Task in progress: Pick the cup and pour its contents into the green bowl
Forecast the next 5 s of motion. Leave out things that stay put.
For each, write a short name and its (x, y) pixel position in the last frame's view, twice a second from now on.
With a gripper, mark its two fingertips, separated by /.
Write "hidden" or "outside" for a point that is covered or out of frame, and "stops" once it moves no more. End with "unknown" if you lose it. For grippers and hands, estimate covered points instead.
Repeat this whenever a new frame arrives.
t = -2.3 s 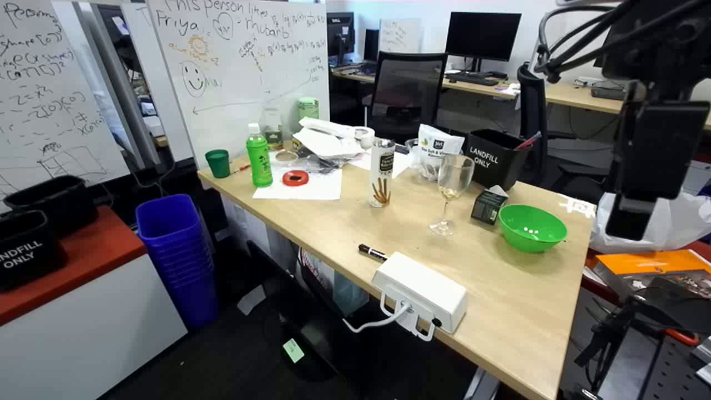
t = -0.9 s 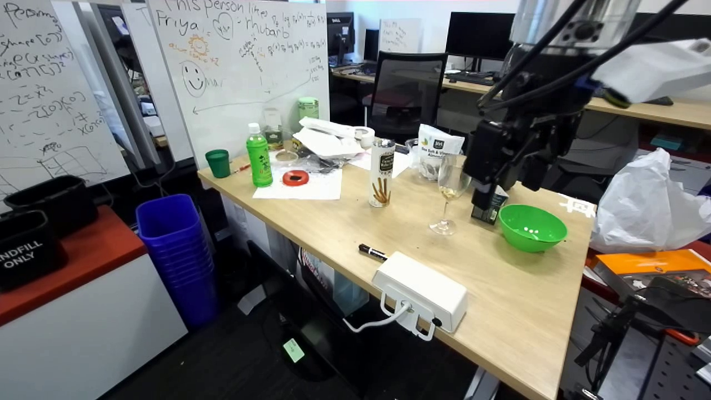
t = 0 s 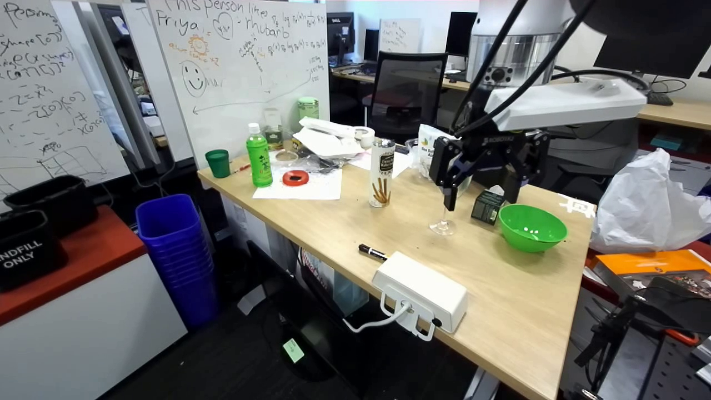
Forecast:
gripper: (505, 198)/(451, 206) (496, 198)/(448, 207) (483, 189)/(452, 209) (476, 185)/(445, 206) (476, 185)/(446, 207) (471, 188)/(454, 214) (452, 188)/(448, 217) (452, 188)/(448, 217) (451, 184)/(452, 215) (445, 180)/(458, 209) (431, 182)/(452, 207)

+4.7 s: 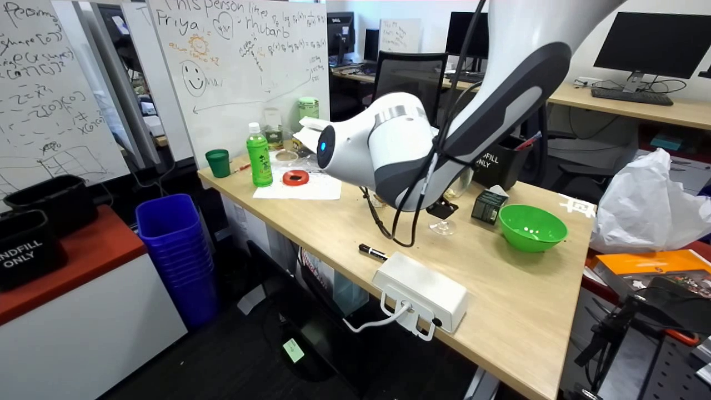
gripper: (435, 180)/(452, 207) (430, 182)/(451, 207) (430, 182)/(451, 207) (427, 177)/(452, 198) (435, 182)/(462, 198) (430, 183)/(457, 197) (431, 180)/(458, 192) stops

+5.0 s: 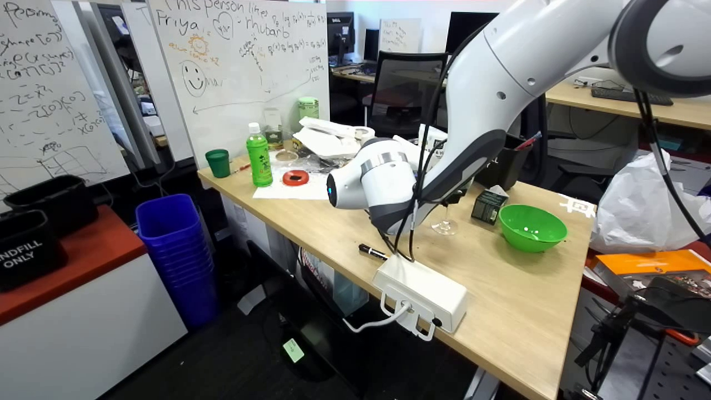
gripper: (442, 179)/(462, 191) (449, 180)/(465, 194) (453, 179)/(465, 195) (455, 179)/(464, 195) (453, 180)/(463, 198) (456, 179)/(465, 199) (452, 174)/(465, 195) (458, 175)/(471, 196) (461, 175)/(473, 194) (458, 173)/(470, 192) (458, 169)/(467, 188)

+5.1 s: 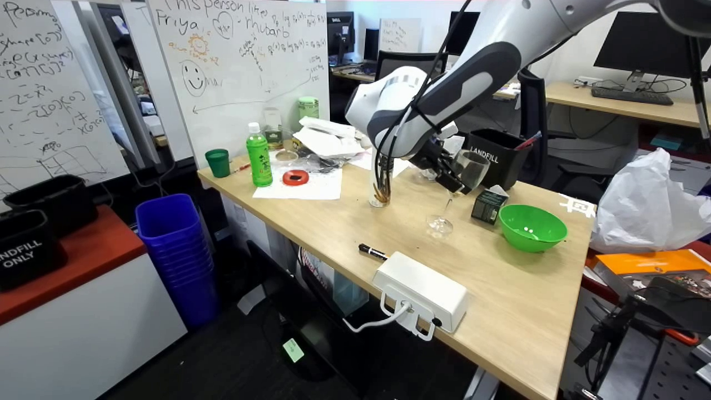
clear wine glass: (460, 191) (467, 197) (468, 200) (468, 200) (473, 193) (482, 189) (486, 193) (487, 199) (487, 198) (491, 192) (498, 184)
small beige snack pieces: (457, 193) (461, 200) (461, 201) (461, 201) (467, 195) (477, 192) (482, 197) (483, 203) (484, 203) (490, 197) (502, 192)
gripper: (459, 171)/(467, 189) (471, 183)/(474, 199) (475, 187)/(475, 202) (474, 187)/(474, 202) (477, 183)/(478, 197) (489, 180)/(495, 189) (493, 193)/(500, 198) (494, 196)/(499, 200) (494, 196)/(500, 200) (498, 191)/(505, 193) (498, 187)/(511, 185)

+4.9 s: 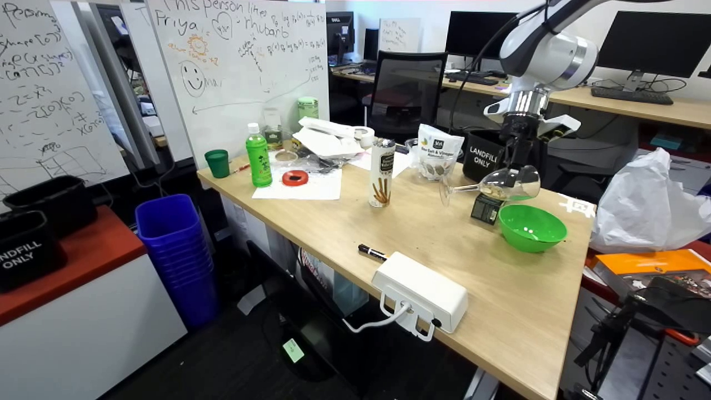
clear wine glass: (494, 186) (507, 180) (507, 182) (502, 179) (504, 175) (507, 172) (495, 173) (484, 178) (486, 181) (496, 171) (510, 156)
small beige snack pieces: (497, 192) (518, 192) (522, 197) (525, 221) (526, 229) stops
gripper: (498, 188)/(509, 187) (508, 187)/(526, 181) (508, 191)/(526, 183) (500, 189)/(515, 181) (503, 188)/(517, 178) (507, 183)/(523, 173) (498, 185)/(510, 179) (493, 176)/(499, 179) (494, 183)/(495, 195) (502, 153)/(502, 174) (514, 134)/(518, 162)

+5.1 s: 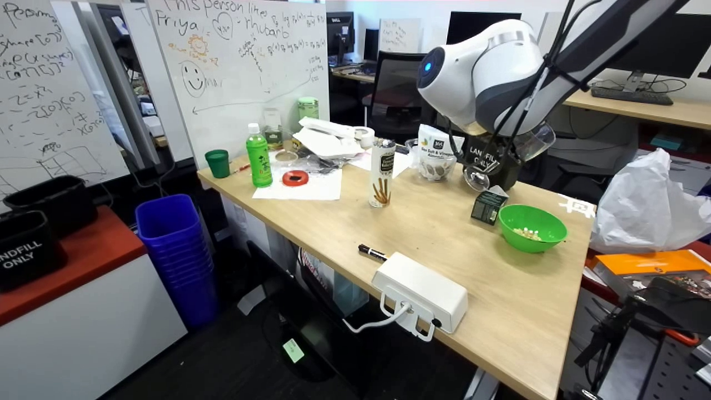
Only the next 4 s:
clear wine glass: (512, 154) (501, 174) (501, 188) (501, 199) (506, 190) (508, 188) (507, 190) (514, 211) (522, 220)
gripper: (514, 133)/(519, 161) (492, 156)/(505, 182) (498, 168)/(513, 192) (490, 179)/(506, 203) (500, 169)/(516, 193) (500, 169)/(516, 193) (498, 171)/(514, 195) (494, 203)/(510, 227) (486, 227)/(501, 250)

